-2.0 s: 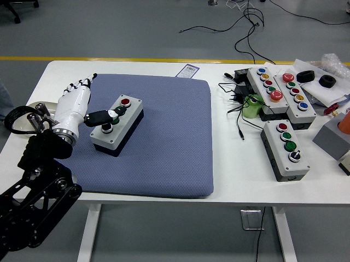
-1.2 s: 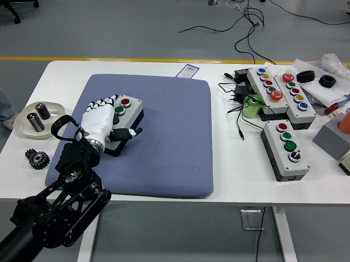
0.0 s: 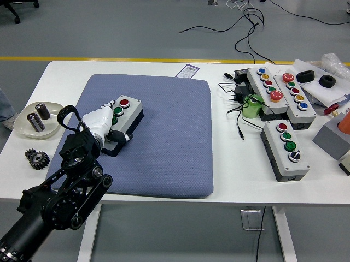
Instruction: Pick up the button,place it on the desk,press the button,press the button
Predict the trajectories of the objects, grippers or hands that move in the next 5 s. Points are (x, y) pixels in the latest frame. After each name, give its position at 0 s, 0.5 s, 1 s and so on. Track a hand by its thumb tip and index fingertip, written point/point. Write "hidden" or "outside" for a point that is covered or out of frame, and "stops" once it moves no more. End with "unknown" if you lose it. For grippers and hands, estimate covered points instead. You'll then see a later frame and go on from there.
grey push-button control box: (116, 126) (117, 126) (117, 127) (115, 126) (115, 126) (123, 121) (137, 124) (142, 137) (140, 141) stops
white five-fingered robot hand: (132, 136)/(114, 102) (132, 135)/(114, 103) (130, 134)/(112, 106) (128, 133)/(108, 108) (128, 132)/(108, 108) (135, 130)/(118, 102) (144, 138)/(139, 104) (146, 153)/(151, 118) (144, 157)/(150, 123) stops

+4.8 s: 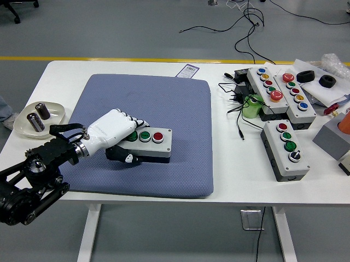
white five-fingered robot hand: (142, 160)/(149, 126) (144, 154)/(150, 121) (148, 131)/(147, 92) (153, 99)/(143, 65) (151, 115)/(146, 104) (155, 130)/(152, 124) (155, 136)/(151, 132) (154, 138)/(149, 133) (160, 137)/(157, 131) (165, 137)/(161, 133) (164, 141)/(159, 136)

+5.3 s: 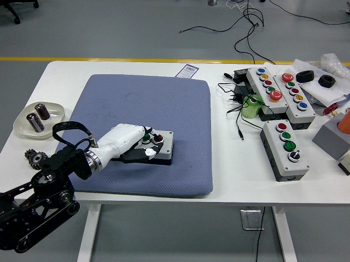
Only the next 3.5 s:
white five-fingered robot hand: (162, 144)/(157, 138) (150, 110)/(152, 101) (104, 83)/(99, 75) (79, 96)/(74, 90) (82, 93)/(77, 87) (86, 88)/(82, 82) (82, 81)/(77, 74) (76, 77)/(71, 70)

